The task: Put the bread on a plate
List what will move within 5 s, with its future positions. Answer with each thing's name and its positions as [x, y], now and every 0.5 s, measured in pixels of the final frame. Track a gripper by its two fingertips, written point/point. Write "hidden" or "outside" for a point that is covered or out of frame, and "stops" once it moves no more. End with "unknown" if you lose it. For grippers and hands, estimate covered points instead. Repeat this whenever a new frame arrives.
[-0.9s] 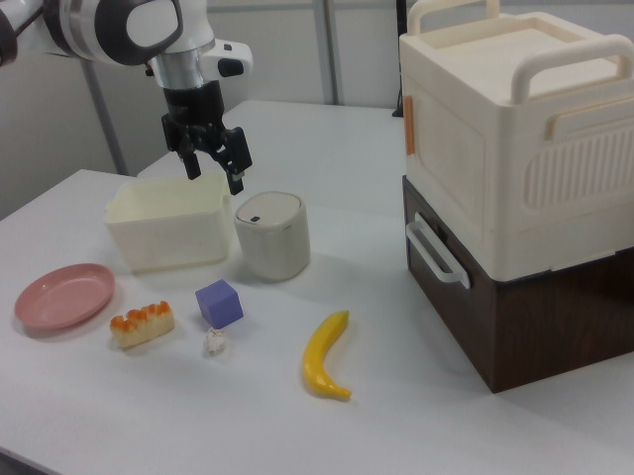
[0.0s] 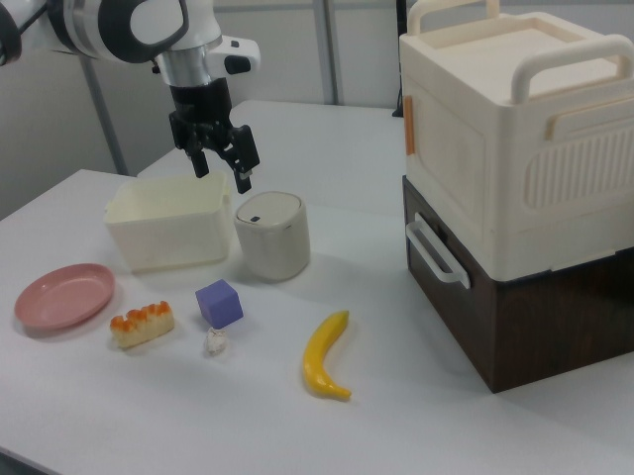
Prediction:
bread: [142, 325] [142, 325] [142, 325] [142, 325] [142, 325] [142, 325] [142, 325] [142, 325] [142, 325] [144, 307] [123, 296]
robot gripper: [202, 175]/[245, 191] [202, 180]/[245, 195] [202, 185]/[245, 200] [193, 197]/[234, 213] [176, 215]/[214, 234] [145, 251]/[179, 270] [120, 283]/[151, 302] [127, 291]/[156, 311] [131, 309]/[158, 327] [138, 299]/[156, 313] [115, 286]/[131, 298]

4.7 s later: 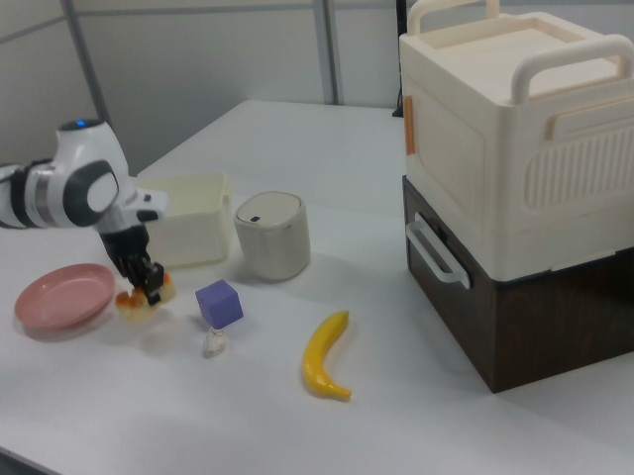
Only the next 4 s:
bread: [146, 298] [107, 295] [71, 293] stops
robot gripper: [142, 292]/[155, 303] [95, 282]/[113, 295] [53, 271]/[76, 285] [63, 254]/[91, 264] [125, 225]/[164, 233] [189, 199]/[237, 208] [195, 198]/[240, 208] stops

